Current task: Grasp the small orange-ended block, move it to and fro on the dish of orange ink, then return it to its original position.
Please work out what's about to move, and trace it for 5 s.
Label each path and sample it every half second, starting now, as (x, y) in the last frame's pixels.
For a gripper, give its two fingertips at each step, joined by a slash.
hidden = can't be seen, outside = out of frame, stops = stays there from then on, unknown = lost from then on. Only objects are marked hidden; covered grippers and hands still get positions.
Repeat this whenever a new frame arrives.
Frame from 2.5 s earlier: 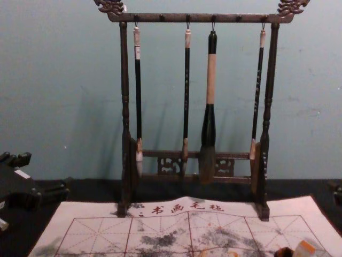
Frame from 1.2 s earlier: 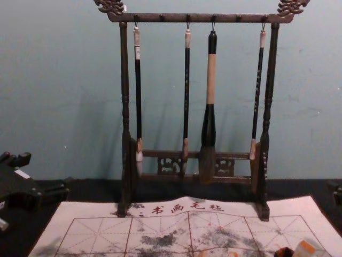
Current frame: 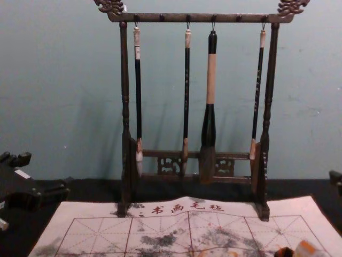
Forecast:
small orange-ended block: (303, 252) (303, 252) (303, 252) (303, 252) (303, 252) (303, 252) (303, 252) (304, 251) (306, 251) (307, 250) (301, 230)
robot's right gripper: (335, 174)/outside (324, 192)/outside (303, 242)/(332, 206) outside/(325, 226) outside/(321, 230) outside/(321, 229) outside/(317, 232) (303, 252)/(312, 240) (309, 248)/(312, 244) (309, 248)/(312, 244) (311, 234)/(314, 231)

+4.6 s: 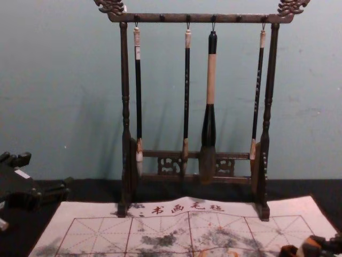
small orange-ended block: (308, 250) (299, 225) (291, 201) (252, 213) (222, 243) (212, 251) (202, 251) (203, 251) (212, 251) (220, 251) (206, 253)
robot's right gripper: (309, 247)/(312, 243) (313, 230)/(316, 226) (309, 184)/(312, 180) (261, 199)/(264, 194) (226, 233)/(228, 228) (212, 252)/(213, 246) (198, 254)/(200, 249) (201, 246)/(203, 240) (222, 246)/(224, 241) (219, 253)/(220, 247) outside/(206, 255)

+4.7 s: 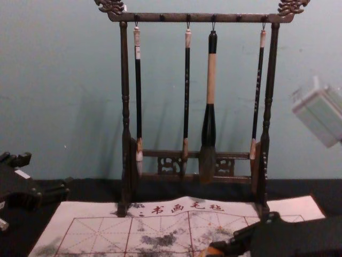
small orange-ended block: (212, 253) (201, 253) (207, 248) (213, 252) (212, 255) (203, 251) (217, 247) (220, 252) (219, 250) (218, 249) (217, 248)
robot's right gripper: outside/(213, 252) outside/(202, 251) (206, 243)/(207, 237) (222, 246)/(224, 241) outside (202, 252)/(204, 246) (217, 240)/(219, 235) (218, 255)/(219, 250) outside/(203, 255) (201, 247)/(203, 242) (219, 244)/(221, 239)

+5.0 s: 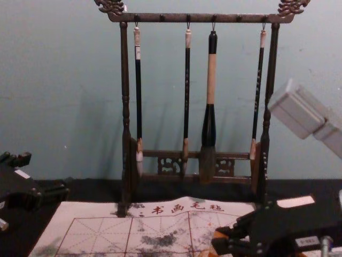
small orange-ended block: (217, 248) (221, 243) (235, 231) (286, 211) (307, 221) (308, 236) (304, 243) (299, 248) (297, 250) (298, 250) (300, 251)
robot's right gripper: (219, 244)/(221, 239) (217, 250)/(219, 244) (240, 213)/(242, 208) (303, 189)/(305, 185) (314, 206)/(316, 202) (313, 223)/(315, 219) (307, 232)/(309, 228) (299, 245)/(301, 240) (298, 250)/(300, 246) stops

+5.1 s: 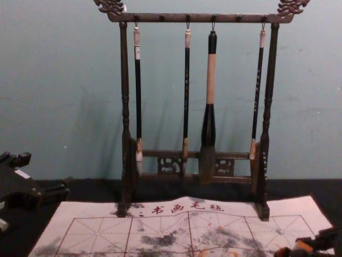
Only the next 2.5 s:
robot's right gripper: (296, 255)/(300, 246) outside/(301, 237) outside/(305, 226) (310, 175)/outside (340, 224)/outside (341, 229)/outside

